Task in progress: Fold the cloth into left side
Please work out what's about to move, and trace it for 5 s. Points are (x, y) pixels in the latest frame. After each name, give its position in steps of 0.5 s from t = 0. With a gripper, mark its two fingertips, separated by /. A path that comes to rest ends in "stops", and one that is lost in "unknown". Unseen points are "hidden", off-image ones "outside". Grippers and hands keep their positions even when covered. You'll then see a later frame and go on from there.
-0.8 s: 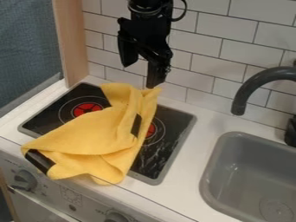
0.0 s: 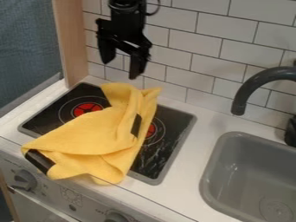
yellow cloth: (102, 135) (102, 135) (102, 135) (102, 136) (102, 136) (101, 135) (101, 134) (101, 132) (101, 131) (99, 135) (95, 143)
black robot gripper: (106, 63)/(132, 79) (89, 73)/(120, 80) (82, 81)/(113, 84) (87, 88)/(117, 92) (92, 91)/(118, 94) (98, 85)/(115, 88) (103, 80)/(113, 81) (105, 70)/(112, 72) (103, 67)/(111, 69) (92, 92)/(100, 96) (78, 137)/(86, 142)

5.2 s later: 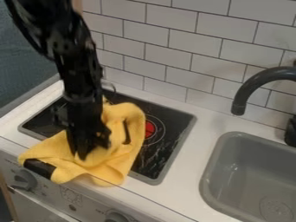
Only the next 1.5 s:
black robot gripper: (74, 155)/(83, 160) (72, 155)/(84, 160) (72, 133)/(93, 140) (71, 110)/(103, 120)

